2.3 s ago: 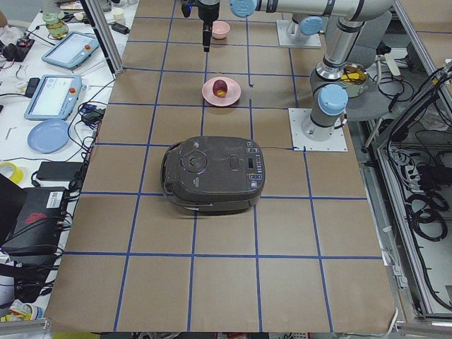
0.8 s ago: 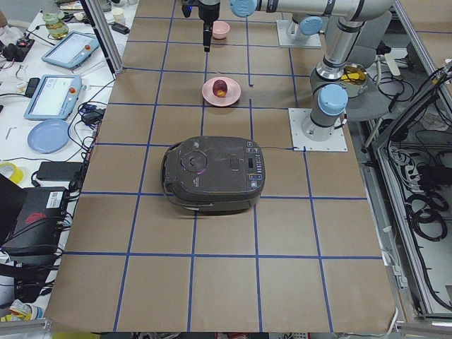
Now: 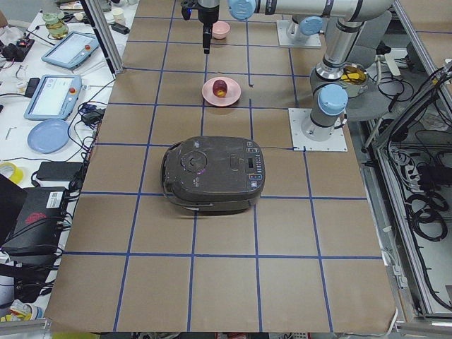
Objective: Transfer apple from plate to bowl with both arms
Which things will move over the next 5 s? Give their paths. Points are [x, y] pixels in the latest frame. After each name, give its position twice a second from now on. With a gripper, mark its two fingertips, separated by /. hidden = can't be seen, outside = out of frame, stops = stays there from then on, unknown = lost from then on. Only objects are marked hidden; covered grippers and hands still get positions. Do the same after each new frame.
red apple: [220, 88] [220, 88] [220, 88] [220, 88] [220, 88] [218, 86] [216, 83] [213, 79] [213, 76] [213, 74] [214, 66]
robot's left gripper: [207, 55]/[208, 41] [207, 56]/[208, 42] [204, 70]/[205, 56] [211, 86]/[211, 73] [216, 92]/[217, 80] [220, 95]/[221, 83] [218, 92]/[219, 83] [214, 86]/[215, 76] [213, 84]/[214, 75] [213, 81]/[213, 72] [215, 76]/[215, 66]
robot's right gripper: outside outside outside outside [215, 13]/[215, 5] [217, 22]/[217, 15] [219, 28]/[219, 21] [218, 27]/[218, 26] [215, 32]/[215, 32] [216, 45]/[216, 45] [220, 48]/[220, 48]

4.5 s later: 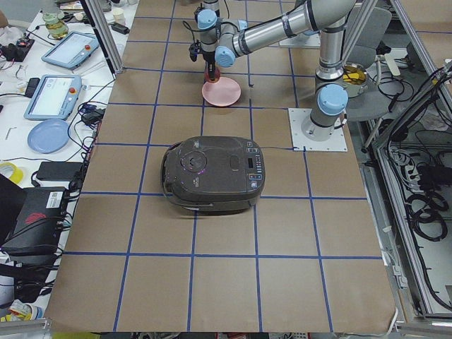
red apple: [213, 74] [214, 66] [216, 58] [217, 51] hidden hidden hidden hidden hidden [220, 50] [220, 50]
robot's left gripper: [213, 81]/[213, 72] [215, 76]/[215, 66] [216, 65]/[216, 55] [218, 58]/[216, 48] [218, 54]/[216, 43] [218, 53]/[216, 43] [218, 54]/[216, 42] [211, 50]/[209, 35] [203, 55]/[204, 38] [205, 58]/[205, 43] [209, 54]/[208, 40]
robot's right gripper: [216, 45]/[216, 45] [220, 49]/[220, 48] [218, 47]/[218, 44] [209, 25]/[210, 15] outside outside stops

